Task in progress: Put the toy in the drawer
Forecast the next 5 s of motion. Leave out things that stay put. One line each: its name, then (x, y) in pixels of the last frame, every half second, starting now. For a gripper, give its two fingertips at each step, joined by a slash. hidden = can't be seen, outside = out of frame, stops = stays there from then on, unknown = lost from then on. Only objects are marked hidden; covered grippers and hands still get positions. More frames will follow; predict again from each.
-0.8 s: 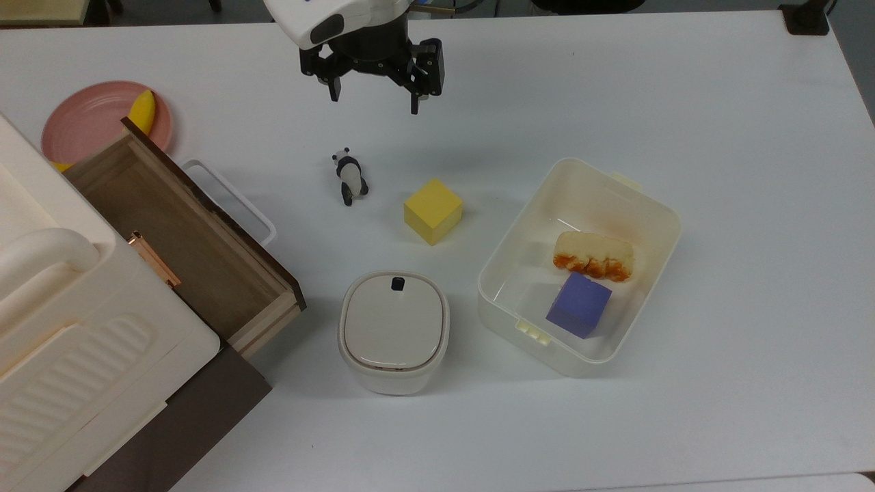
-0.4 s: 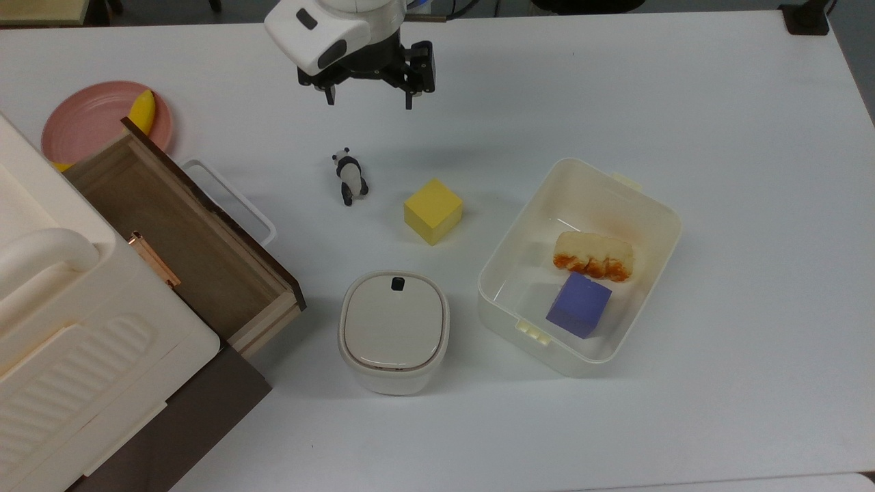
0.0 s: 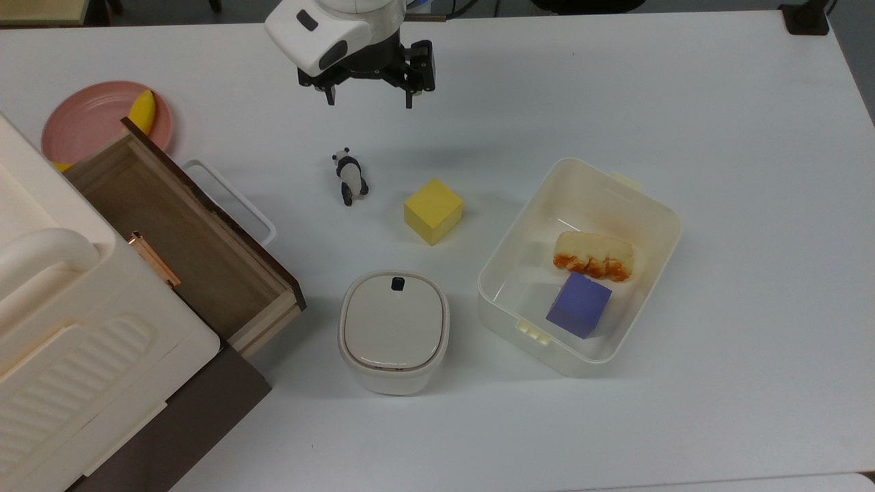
black and white panda toy: (350, 176) (350, 176) (350, 176) (350, 176) (350, 175) (306, 175) (216, 191) (168, 229) (192, 257) stops
gripper: (334, 98)/(405, 100) (322, 115)/(387, 103) (319, 153)/(376, 142) (325, 171)/(370, 161) (345, 177)/(367, 172) (322, 166)/(349, 162) (184, 190)/(215, 193) (163, 223)/(192, 229) (169, 225)/(218, 234) (213, 148)/(288, 153) (321, 66)/(397, 73)

